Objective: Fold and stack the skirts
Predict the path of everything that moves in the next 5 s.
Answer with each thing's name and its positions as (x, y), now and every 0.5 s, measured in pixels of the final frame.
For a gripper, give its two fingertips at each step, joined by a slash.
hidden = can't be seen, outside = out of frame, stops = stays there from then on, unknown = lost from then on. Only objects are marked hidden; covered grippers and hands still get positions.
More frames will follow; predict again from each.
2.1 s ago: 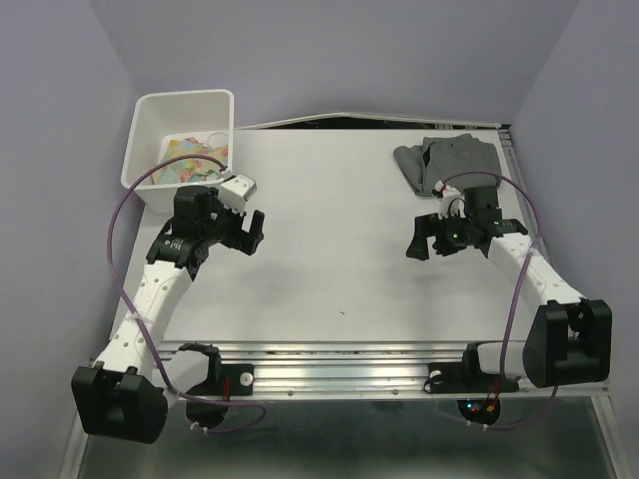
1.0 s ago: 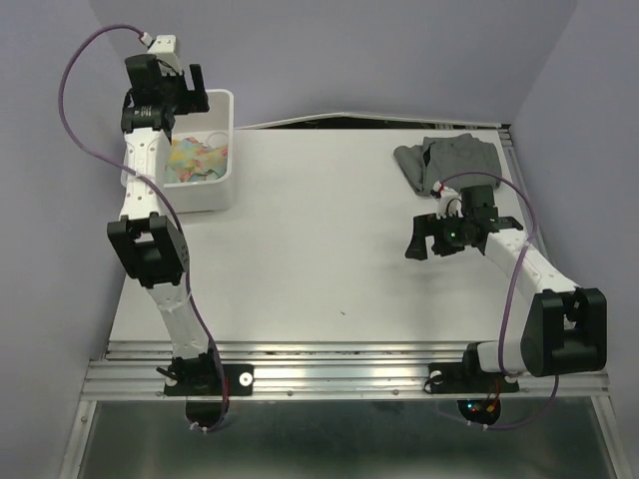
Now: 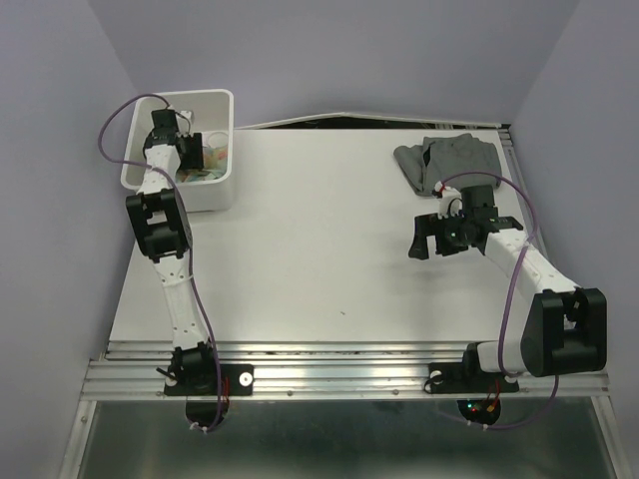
pastel floral skirt: (196, 161) (200, 147) (206, 112) (274, 165) (338, 266) (341, 271) (341, 271) (342, 273) (345, 283) (342, 291) (338, 289)
robot's left gripper: (182, 168)/(200, 167) (185, 141)/(185, 141) (177, 69)/(177, 69) (276, 115)/(276, 115) (301, 195)/(316, 214) (303, 221)/(318, 239) (339, 224)/(354, 246) (325, 227)/(325, 227) (283, 222)/(301, 239) (353, 243)/(363, 273) (329, 230)/(329, 230)
robot's right gripper: (409, 254)/(435, 248) (410, 253)/(435, 248) (410, 252)/(436, 246) (409, 238)/(435, 232) (409, 239)/(435, 231) (396, 252)/(415, 248) (382, 230)/(398, 231) (380, 236)/(380, 236) (394, 252)/(394, 252) (391, 254)/(391, 254) (395, 265)/(395, 265)

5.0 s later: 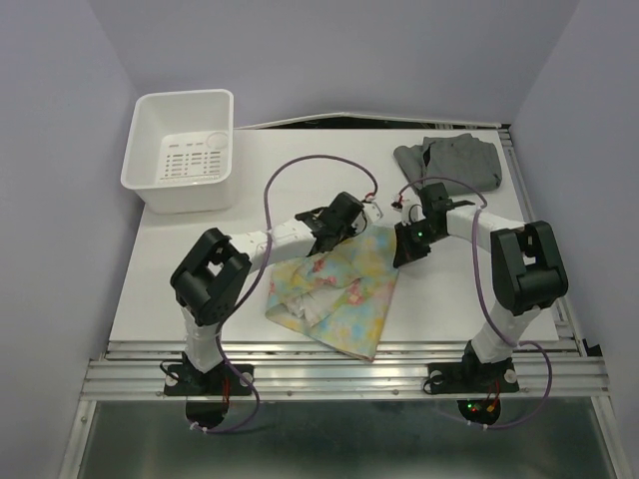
pastel floral skirt: (337, 289) (349, 291) (351, 291) (351, 291) (352, 275) (352, 192) (350, 198) (345, 222) (335, 226) (332, 221) (330, 223)
robot's left gripper: (329, 229)/(329, 230) (271, 234)/(285, 245) (282, 200)/(298, 211) (286, 206)/(301, 211) (296, 215)/(297, 215) (285, 142)/(285, 142) (271, 161)/(271, 161) (266, 167)/(266, 167) (252, 147)/(275, 154) (247, 170)/(267, 177) (257, 218)/(274, 225)
robot's right gripper: (395, 265)/(395, 265) (411, 268)/(411, 268) (406, 253)/(416, 250) (410, 245)/(418, 246) (407, 246)/(407, 246) (426, 165)/(426, 165) (444, 156)/(444, 156) (449, 149)/(449, 149) (417, 168)/(438, 166) (403, 207)/(416, 202) (395, 257)/(403, 250)

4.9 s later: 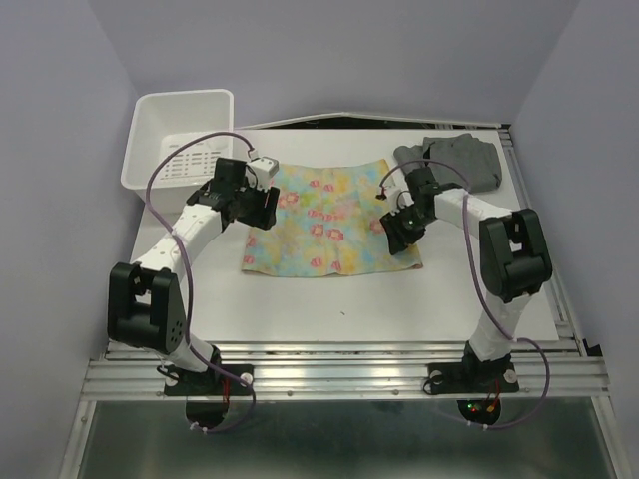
pastel floral skirt: (332, 221) (323, 231) (315, 242) (318, 249) (324, 272) (347, 290) (352, 293) stops
robot's left gripper: (257, 214)/(275, 221) (258, 226)/(276, 231) (259, 227)/(275, 232) (255, 229)/(272, 234) (279, 224)/(292, 230) (318, 235)/(327, 246) (312, 219)/(320, 232) (290, 190)/(298, 202) (289, 208)/(292, 212) stops
robot's right gripper: (393, 253)/(402, 247) (359, 310)/(364, 299) (366, 221)/(375, 213) (381, 243)/(388, 236) (366, 319)/(369, 311) (370, 238)/(375, 232) (395, 216)/(403, 209) (399, 223)/(406, 215) (402, 223)/(404, 220) (402, 216)/(402, 216) (402, 216)/(402, 216)

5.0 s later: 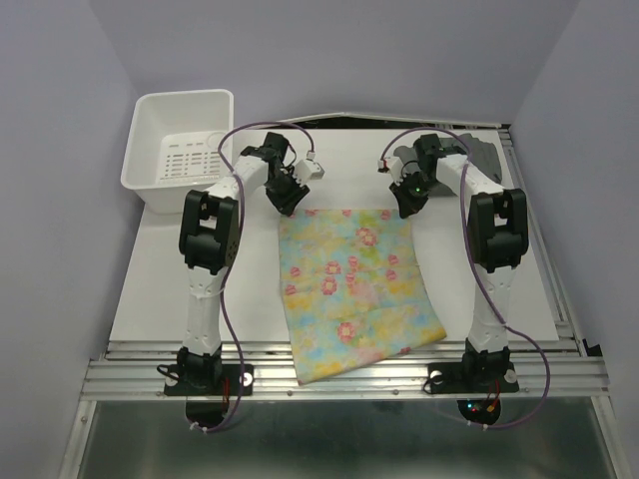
pastel floral skirt: (355, 290) (355, 290) (339, 221) (334, 139) (334, 205) (334, 245) (342, 239) (343, 247) (351, 264) (351, 266) (352, 272)
robot's left gripper: (285, 206)/(292, 215) (290, 214)/(290, 215) (279, 150)/(279, 150) (253, 112)/(253, 112) (244, 137)/(244, 137) (270, 161)/(270, 161) (277, 169)/(277, 169) (272, 195)/(272, 195) (289, 268)/(289, 268) stops
robot's right gripper: (402, 216)/(402, 216) (402, 216)/(402, 216) (404, 166)/(404, 166) (424, 122)/(424, 122) (434, 146)/(434, 146) (408, 176)/(408, 176) (402, 180)/(402, 180) (410, 181)/(410, 181) (415, 239)/(415, 239) (416, 239)/(416, 239) (421, 242)/(421, 242)

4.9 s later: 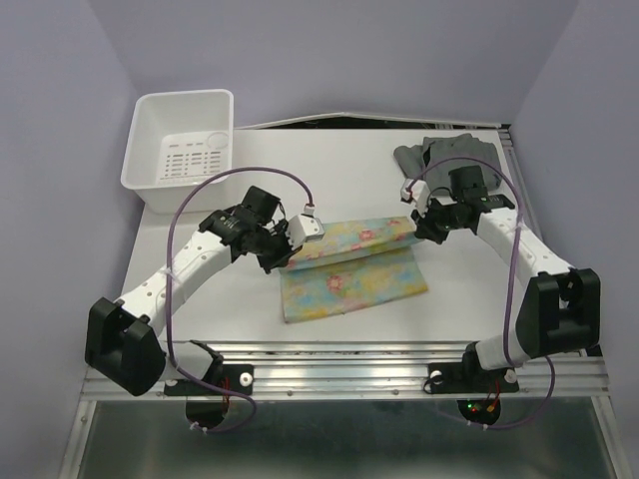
pastel floral skirt: (351, 269) (352, 278) (350, 278) (347, 279) (336, 262) (330, 253) (330, 253) (330, 253) (330, 254) (330, 257) (332, 258)
robot's left gripper: (286, 264)/(286, 264) (284, 285)/(284, 285) (290, 270)/(293, 284) (299, 261)/(305, 270) (303, 247)/(311, 255) (322, 244)/(330, 250) (335, 252)/(345, 261) (340, 262)/(343, 264) (344, 261)/(344, 261) (355, 277)/(355, 277) (358, 282)/(358, 282)
robot's right gripper: (421, 234)/(421, 234) (418, 263)/(419, 260) (408, 254)/(415, 243) (393, 267)/(398, 264) (364, 221)/(369, 219) (384, 221)/(392, 221) (379, 261)/(389, 266) (377, 260)/(383, 263) stops

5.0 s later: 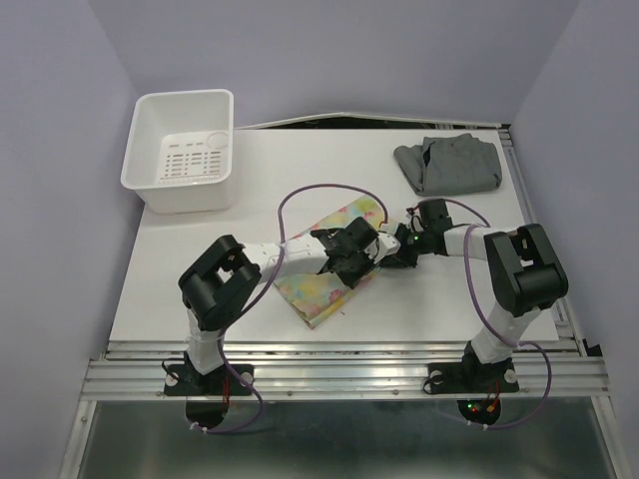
pastel floral skirt: (332, 258) (333, 259) (334, 261) (333, 263) (332, 267) (340, 253) (343, 241) (343, 235) (342, 240) (340, 255) (343, 255)
robot's left gripper: (358, 282)/(358, 282) (360, 285)/(360, 286) (362, 286)/(363, 289) (354, 287)/(357, 292) (306, 266)/(309, 269) (308, 260)/(309, 262) (306, 226)/(307, 228) (302, 193)/(305, 197) (288, 273)/(290, 278) (288, 283)/(289, 286) (300, 241)/(302, 243)
robot's right gripper: (379, 264)/(379, 264) (385, 261)/(393, 266) (386, 240)/(403, 251) (395, 247)/(395, 247) (395, 255)/(395, 255) (390, 252)/(412, 261) (397, 182)/(419, 179) (364, 182)/(382, 179) (364, 200)/(380, 197) (374, 247)/(389, 246) (371, 278)/(382, 284)

